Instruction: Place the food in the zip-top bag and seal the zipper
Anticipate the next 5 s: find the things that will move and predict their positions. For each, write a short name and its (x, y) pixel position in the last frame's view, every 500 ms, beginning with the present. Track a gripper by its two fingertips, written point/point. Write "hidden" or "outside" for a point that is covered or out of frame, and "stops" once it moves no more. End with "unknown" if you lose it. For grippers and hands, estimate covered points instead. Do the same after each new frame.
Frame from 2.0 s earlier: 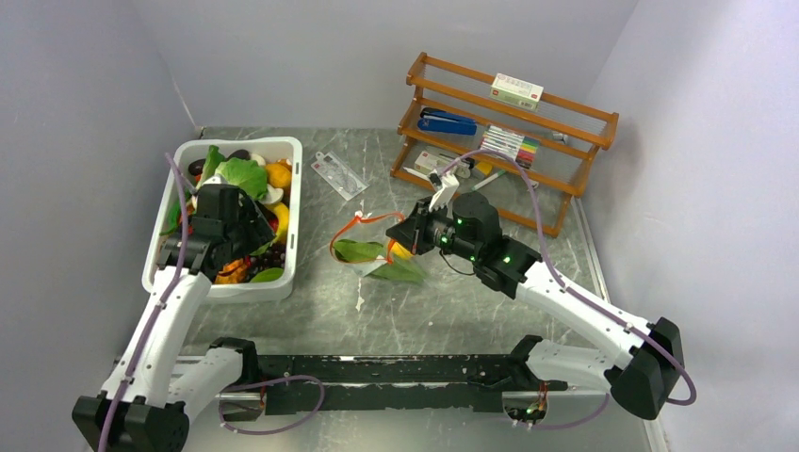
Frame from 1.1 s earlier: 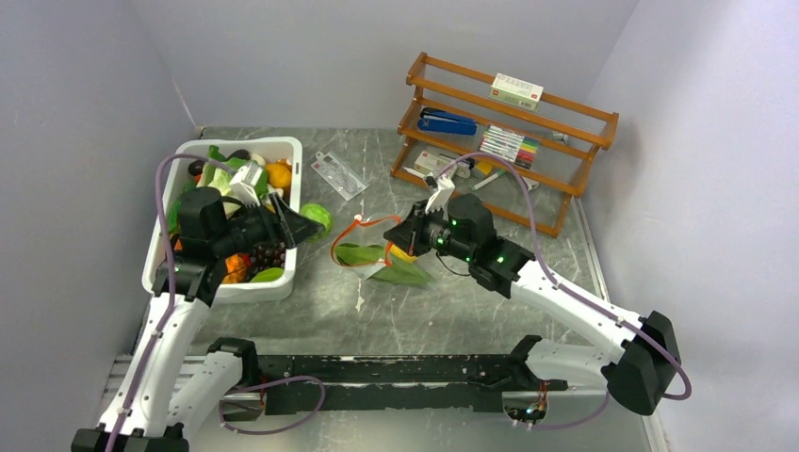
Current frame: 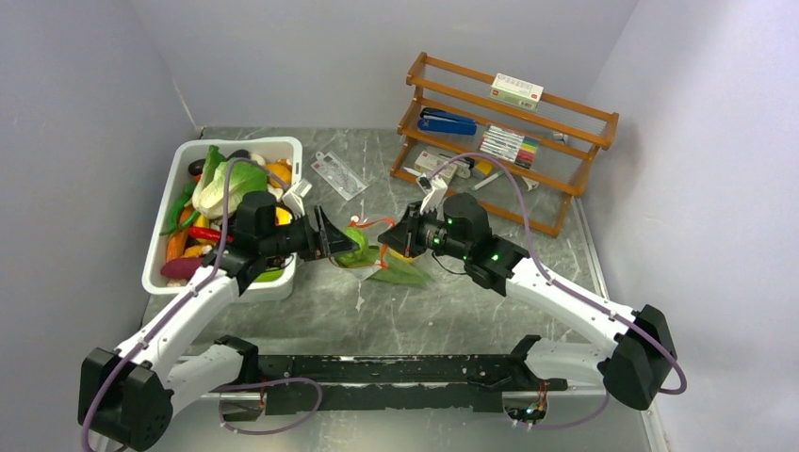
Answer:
round bumpy green fruit: (352, 243) (363, 251) (360, 250) (360, 254) (363, 267) (363, 247) (368, 250) stops
red chili pepper: (212, 235) (212, 235) (212, 235) (212, 235) (212, 235) hidden hidden hidden hidden hidden (256, 211)
robot's left gripper: (343, 250)/(358, 246) (333, 239)/(356, 236) (299, 221)/(331, 215) (255, 245)/(290, 224) (244, 264)/(273, 239) (236, 258)/(259, 238) (227, 246)/(238, 234) (228, 247)/(236, 238) (230, 243)/(234, 239) (233, 230)/(237, 225) (261, 217)/(266, 214)

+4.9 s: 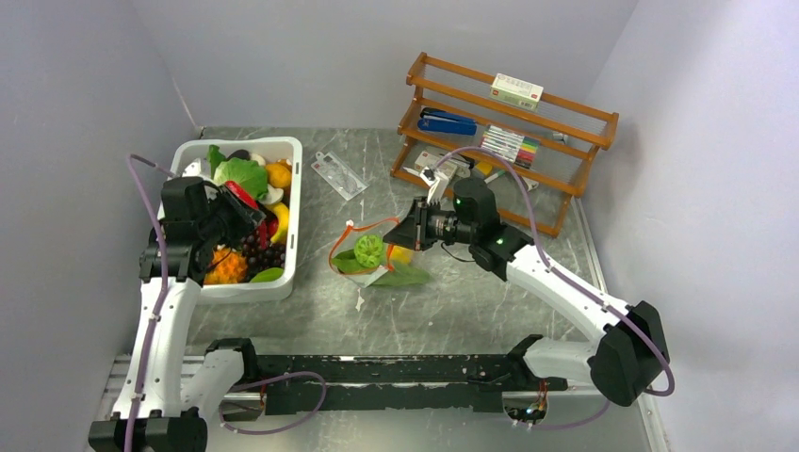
clear zip-top bag with orange zipper: (376, 255) (373, 244) (371, 232) (373, 237) (363, 253) (355, 261) (357, 259) (361, 254) stops
round bumpy green fruit: (370, 250) (373, 234) (376, 219) (368, 224) (362, 233) (355, 239) (357, 238) (362, 234) (366, 240) stops
red chili pepper: (251, 210) (296, 225) (340, 239) (348, 253) (348, 255) (348, 259) (350, 263) (354, 260) stops
small yellow fruit: (401, 255) (395, 244) (390, 234) (393, 240) (382, 251) (373, 255) (380, 254) (388, 251) (392, 255) stops
long green leaf: (381, 271) (376, 260) (372, 249) (374, 255) (364, 269) (355, 276) (359, 274) (364, 270) stops
robot's left gripper: (257, 217)/(262, 214) (297, 216)/(300, 215) (342, 253)/(344, 254) (347, 265)/(349, 265) (348, 266)/(350, 266) (344, 261)/(351, 259) (328, 243)/(350, 244) (284, 212)/(320, 209) (258, 225)/(278, 217) (254, 229)/(274, 220) (270, 220)/(287, 213)
robot's right gripper: (384, 237)/(385, 237) (381, 236)/(382, 236) (376, 213)/(377, 213) (375, 216)/(376, 216) (363, 237)/(364, 237) (353, 245)/(354, 245) (357, 239)/(358, 238) (366, 233)/(367, 232) (372, 238)/(373, 238) stops

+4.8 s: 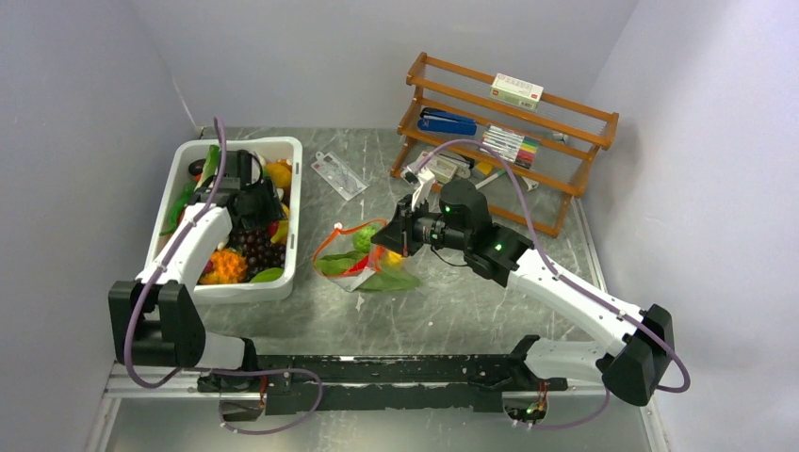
clear zip-top bag with orange zipper: (363, 258) (363, 258) (363, 260) (363, 261) (362, 260) (363, 261) (362, 260) (374, 246) (376, 235) (369, 239) (358, 253)
round bumpy green fruit: (367, 240) (367, 240) (367, 241) (366, 242) (362, 241) (367, 241) (365, 241) (377, 226) (376, 219) (369, 221) (362, 230)
red chili pepper: (358, 265) (358, 265) (358, 266) (358, 267) (357, 266) (358, 267) (358, 266) (367, 248) (371, 240) (369, 243) (362, 252)
yellow banana: (278, 222) (278, 222) (278, 222) (278, 222) (277, 221) (272, 220) (267, 215) (303, 223) (324, 240) (333, 246) (336, 247)
small yellow fruit: (393, 256) (393, 257) (393, 258) (392, 258) (390, 257) (393, 258) (391, 257) (399, 248) (401, 235) (392, 239) (379, 252)
long green leaf: (368, 275) (370, 275) (369, 277) (367, 277) (366, 276) (367, 277) (367, 275) (375, 259) (378, 250) (373, 256) (361, 271)
robot's left gripper: (269, 224)/(286, 217) (270, 216)/(289, 209) (273, 217)/(290, 209) (279, 215)/(291, 210) (279, 217)/(289, 212) (271, 217)/(282, 212) (267, 217)/(278, 213) (298, 224)/(306, 225) (318, 243)/(321, 245) (332, 250)/(335, 250) (336, 243)/(340, 242)
robot's right gripper: (372, 238)/(373, 237) (372, 238)/(373, 237) (371, 239)/(372, 239) (371, 240)/(372, 239) (371, 240)/(372, 239) (371, 240)/(372, 239) (371, 239)/(372, 238) (376, 225)/(378, 224) (377, 215)/(378, 215) (367, 218)/(368, 218) (357, 229)/(358, 229)

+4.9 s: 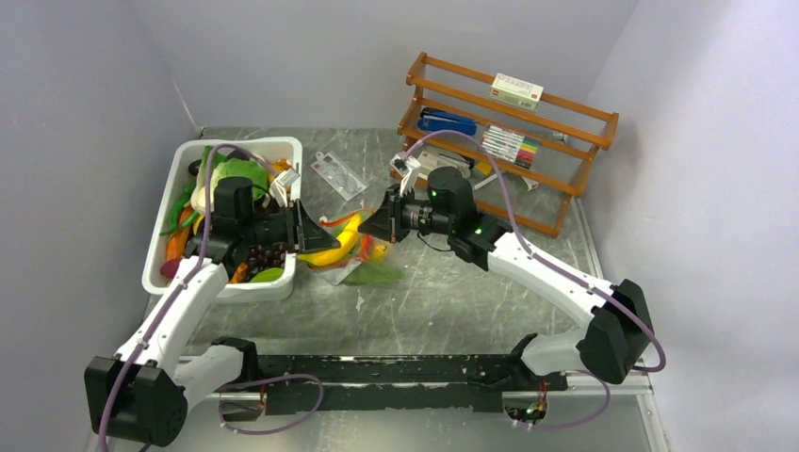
clear zip-top bag with orange zipper: (358, 252) (355, 257) (361, 246) (371, 256) stops
round bumpy green fruit: (363, 230) (353, 236) (362, 227) (385, 235) (381, 233) (382, 234) (383, 235) (387, 236) stops
red chili pepper: (362, 251) (360, 257) (368, 247) (383, 259) (384, 254) stops
yellow banana: (336, 246) (337, 252) (346, 244) (354, 251) (356, 249) stops
white oyster mushroom: (273, 192) (273, 192) hidden (273, 192) (273, 192) hidden (277, 189) (268, 175) (269, 172) (295, 193) (318, 227)
small yellow fruit: (378, 251) (381, 257) (388, 246) (402, 267) (402, 257) stops
long green leaf: (361, 271) (358, 275) (366, 262) (374, 276) (378, 270) stops
robot's left gripper: (335, 244)/(339, 243) (334, 238)/(343, 238) (311, 210)/(326, 213) (262, 209)/(285, 206) (261, 197)/(271, 190) (266, 199)/(275, 186) (275, 194)/(277, 192) (258, 181)/(260, 179) (260, 179)/(262, 177) (286, 199)/(288, 199) (311, 226)/(313, 227)
robot's right gripper: (358, 228)/(359, 227) (354, 234)/(355, 233) (369, 226)/(370, 226) (374, 230)/(375, 230) (379, 229)/(380, 229) stops

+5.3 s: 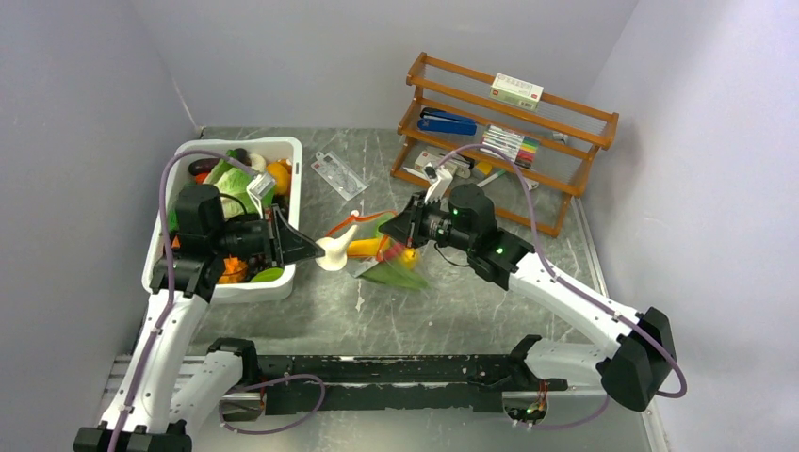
clear zip-top bag with orange zipper: (376, 251) (368, 252) (362, 256) (357, 261) (356, 259) (360, 262) (369, 272) (375, 276) (376, 274) (378, 271) (381, 269)
round bumpy green fruit: (388, 227) (373, 230) (361, 236) (356, 238) (357, 238) (367, 241) (377, 254) (381, 259) (383, 256) (385, 252) (388, 249)
red chili pepper: (388, 253) (379, 253) (372, 255) (367, 260) (368, 259) (375, 263) (386, 277) (390, 283) (392, 281) (394, 277) (396, 274)
yellow banana: (362, 247) (352, 252) (343, 261) (338, 266) (339, 263) (344, 264) (356, 277) (363, 284) (363, 281) (366, 277) (370, 275)
white oyster mushroom: (335, 250) (342, 252) (347, 253) (353, 255) (346, 252) (353, 253) (370, 262) (377, 266) (379, 264) (381, 261) (384, 259)
small yellow fruit: (407, 256) (397, 254) (391, 257) (383, 262) (385, 260) (390, 265) (401, 272) (408, 273) (409, 271) (413, 267) (416, 264)
long green leaf: (381, 268) (374, 269) (368, 274) (362, 280) (362, 276) (365, 279) (376, 286) (383, 287) (383, 285) (386, 282) (389, 280)
robot's left gripper: (323, 249)/(323, 250) (328, 248)/(329, 248) (339, 248)/(342, 249) (351, 248)/(353, 249) (343, 236)/(355, 239) (304, 207)/(335, 213) (305, 231)/(332, 234) (296, 234)/(330, 233) (247, 233)/(272, 216) (207, 257)/(218, 238) (193, 279)/(200, 257)
robot's right gripper: (380, 226)/(381, 226) (367, 229)/(368, 229) (361, 238)/(362, 237) (357, 242)/(358, 241) (358, 240)/(358, 239) (366, 242)/(367, 242) (385, 257)/(386, 257) (393, 258)/(394, 258) (391, 257)/(392, 257) (391, 250)/(392, 250) (392, 248)/(393, 248)

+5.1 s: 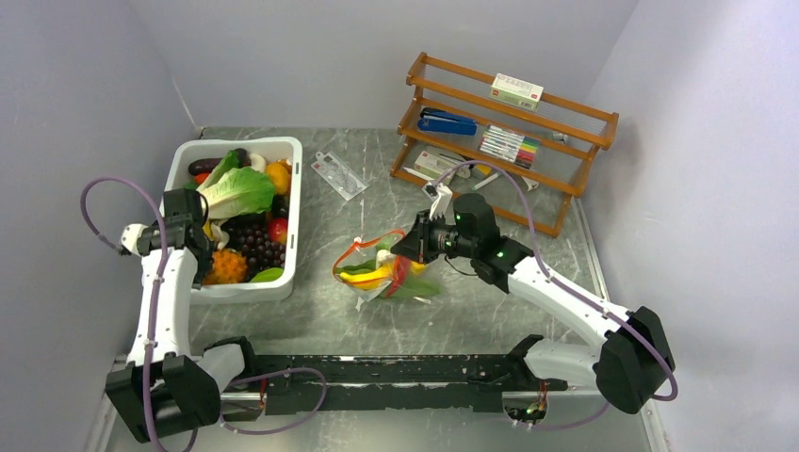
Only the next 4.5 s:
clear zip-top bag with orange zipper: (382, 268) (385, 260) (386, 256) (386, 256) (386, 256) (384, 255) (382, 254) (380, 248) (378, 247) (374, 252)
round bumpy green fruit: (388, 248) (391, 241) (392, 238) (392, 238) (392, 238) (391, 238) (390, 236) (387, 231) (384, 230) (379, 235)
red chili pepper: (397, 273) (401, 266) (403, 263) (403, 263) (403, 263) (402, 262) (400, 260) (394, 256) (391, 255) (386, 260)
yellow banana: (371, 275) (373, 265) (375, 261) (375, 261) (375, 261) (373, 259) (371, 256) (368, 249) (368, 250) (363, 257)
white oyster mushroom: (385, 258) (387, 251) (388, 248) (388, 248) (388, 248) (388, 247) (386, 245) (381, 239) (380, 238) hidden
purple sweet potato: hidden (188, 267) (188, 267) (189, 264) (191, 254) (214, 228) (268, 204) (329, 232) (355, 252) (355, 249)
small yellow fruit: (417, 263) (420, 260) (421, 258) (421, 258) (421, 258) (419, 257) (418, 255) (412, 251) (407, 250) (402, 253)
long green leaf: (390, 280) (391, 273) (392, 271) (392, 271) (392, 271) (391, 270) (388, 267) (385, 264) (385, 265) (380, 270)
robot's left gripper: (193, 283)/(199, 260) (183, 281)/(192, 252) (185, 280)/(192, 256) (188, 274)/(193, 257) (185, 257)/(190, 240) (205, 225)/(216, 211) (270, 207)/(279, 203) (332, 235)/(337, 236) (357, 258)/(362, 259) (358, 248)/(366, 249)
robot's right gripper: (392, 249)/(393, 248) (391, 238)/(392, 238) (390, 239)/(391, 238) (390, 239)/(391, 238) (390, 238)/(391, 238) (388, 236)/(388, 236) (385, 233)/(386, 233) (382, 226)/(383, 225) (379, 228)/(380, 228) (372, 238)/(373, 237)

